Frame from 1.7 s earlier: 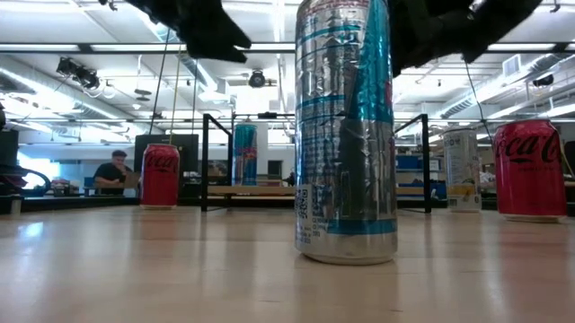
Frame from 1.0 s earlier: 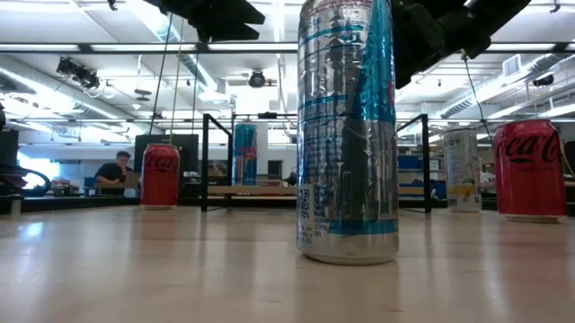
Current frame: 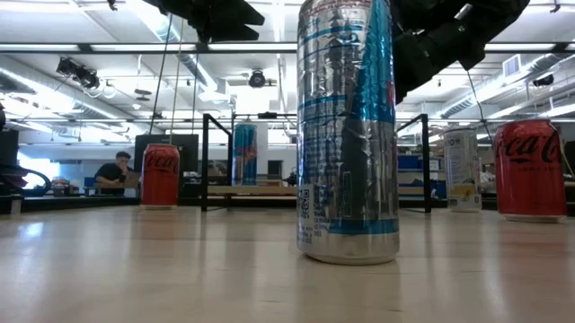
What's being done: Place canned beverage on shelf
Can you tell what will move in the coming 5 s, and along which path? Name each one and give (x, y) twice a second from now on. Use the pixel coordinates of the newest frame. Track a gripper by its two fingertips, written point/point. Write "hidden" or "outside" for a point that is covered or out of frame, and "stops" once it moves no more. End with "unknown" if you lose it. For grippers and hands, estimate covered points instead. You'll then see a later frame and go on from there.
white slim can with blue lettering: hidden hidden (300, 114) (291, 128) (292, 145) (291, 149) stops
robot's left gripper: (258, 36)/(264, 24) (258, 37)/(263, 24) (260, 42)/(266, 33) (253, 57)/(261, 50) (257, 54)/(263, 45) (257, 53)/(263, 44) (257, 53)/(263, 44) (257, 53)/(263, 44) (257, 53)/(263, 44) (257, 55)/(262, 46) (255, 59)/(260, 51)
robot's right gripper: (329, 110)/(320, 120) (312, 96)/(311, 103) (294, 75)/(300, 79) (278, 99)/(283, 104) (279, 113)/(285, 117) (282, 120)/(287, 123) (282, 120)/(287, 124) (281, 120)/(287, 123) (280, 113)/(287, 117) (310, 83)/(317, 87) (366, 71)/(373, 75)

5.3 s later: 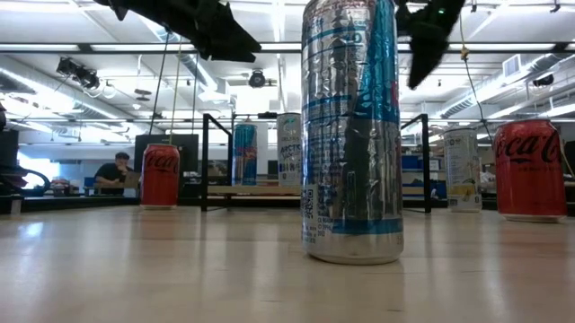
white and yellow slim can: (463, 170) (463, 170) (463, 170) (463, 170) (463, 170) (463, 170) (457, 154) (439, 113) (421, 72) (390, 85) hidden
robot's right gripper: (410, 86)/(414, 89) (442, 96)/(444, 99) (455, 113)/(457, 116) (456, 135)/(460, 136) (457, 136)/(461, 136) (455, 136)/(462, 136) (452, 119)/(460, 120) (446, 72)/(456, 74) (424, 39)/(436, 42) (386, 53)/(396, 58) (354, 77)/(363, 81)

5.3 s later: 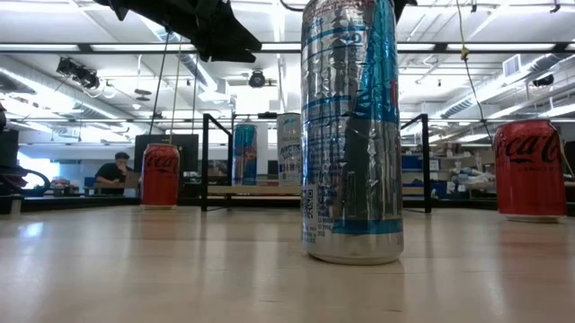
robot's right gripper: (344, 92)/(355, 95) (339, 106)/(350, 108) (341, 111)/(352, 112) (338, 116)/(348, 116) (336, 116)/(347, 117) (333, 113)/(344, 114) (339, 109)/(341, 112) (340, 109)/(341, 115) (339, 114)/(342, 118) (335, 115)/(345, 117) (335, 115)/(349, 118)

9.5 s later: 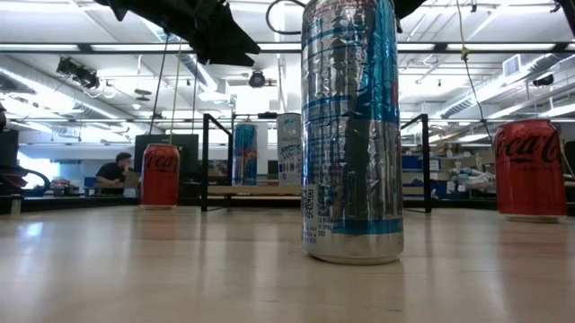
robot's right gripper: (328, 114)/(340, 117) (326, 112)/(335, 115) (319, 107)/(328, 110) (307, 98)/(318, 103) (304, 93)/(315, 103) (311, 101)/(322, 110) (317, 105)/(328, 113) (323, 106)/(333, 114) (325, 104)/(335, 112) (325, 93)/(334, 103) (352, 56)/(357, 68)

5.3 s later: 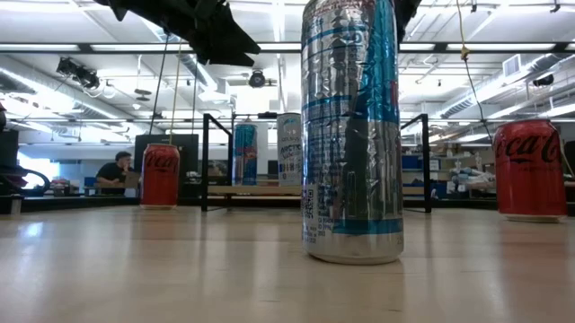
red Coca-Cola can: (529, 170) (529, 170) (529, 170) (529, 170) (529, 170) (528, 170) (525, 170) (523, 170) (515, 165) (475, 133) (416, 116)
robot's right gripper: (361, 63)/(365, 73) (420, 64)/(425, 79) (481, 65)/(480, 82) (523, 97)/(511, 112) (536, 120)/(520, 131) (536, 127)/(522, 137) (528, 137)/(515, 145) (524, 139)/(512, 146) (515, 125)/(504, 134) (483, 95)/(475, 111) (417, 76)/(415, 87)

